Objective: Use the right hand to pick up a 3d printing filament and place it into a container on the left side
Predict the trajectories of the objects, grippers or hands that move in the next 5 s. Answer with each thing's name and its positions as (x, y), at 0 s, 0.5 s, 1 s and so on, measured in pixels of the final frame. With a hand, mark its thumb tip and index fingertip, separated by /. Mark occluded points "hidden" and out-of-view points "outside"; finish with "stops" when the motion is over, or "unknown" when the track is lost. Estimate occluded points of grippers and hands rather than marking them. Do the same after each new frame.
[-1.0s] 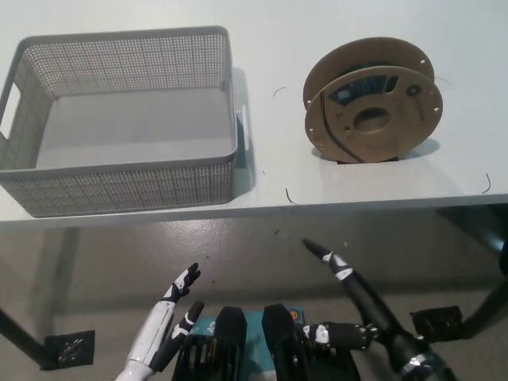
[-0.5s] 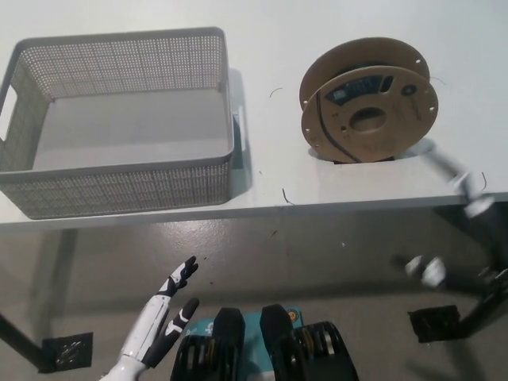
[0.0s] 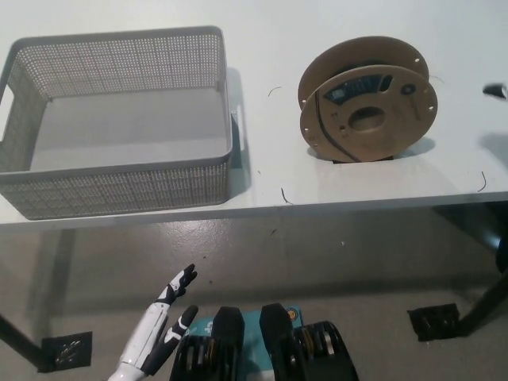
brown cardboard filament spool: (371, 101) (371, 101) (371, 101) (371, 101) (371, 101) (370, 99) (358, 93) (358, 89) (349, 96) (363, 52) (290, 4)
left robot hand: (194, 307)/(193, 266) (197, 309)/(194, 268) (201, 311)/(199, 271) (206, 311)/(204, 271) (209, 311)/(207, 271) (211, 306)/(209, 266) (214, 297)/(211, 256) (214, 297)/(212, 256) stops
right robot hand: (484, 90)/(506, 12) (448, 36)/(489, 0) (401, 39)/(421, 0) (371, 51)/(384, 0) (375, 90)/(357, 36) (374, 98)/(347, 42) (343, 77)/(355, 30) (360, 60)/(381, 33) (379, 71)/(389, 66) (405, 33)/(381, 36) (341, 0)/(317, 0)

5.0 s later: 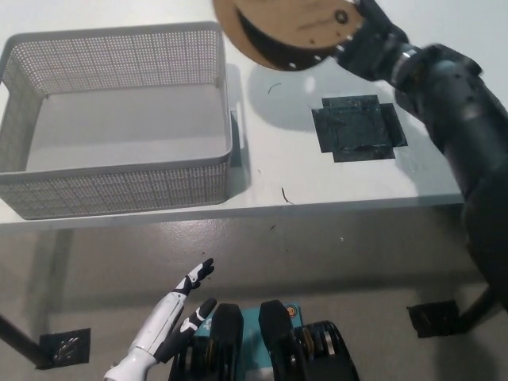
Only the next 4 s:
brown cardboard filament spool: (290, 4) (178, 8) (163, 101) (153, 129) stops
left robot hand: (214, 300)/(212, 260) (216, 300)/(214, 259) (220, 300)/(218, 258) (225, 298)/(225, 256) (225, 297)/(225, 256) (224, 300)/(224, 261) (224, 301)/(223, 263) (226, 300)/(224, 262) (227, 296)/(226, 258)
right robot hand: (341, 0)/(317, 0) (214, 0)/(213, 0) (133, 59)/(183, 22) (136, 42)/(163, 0) outside outside (336, 194)/(358, 97) (335, 287)/(364, 176) (317, 317)/(341, 225)

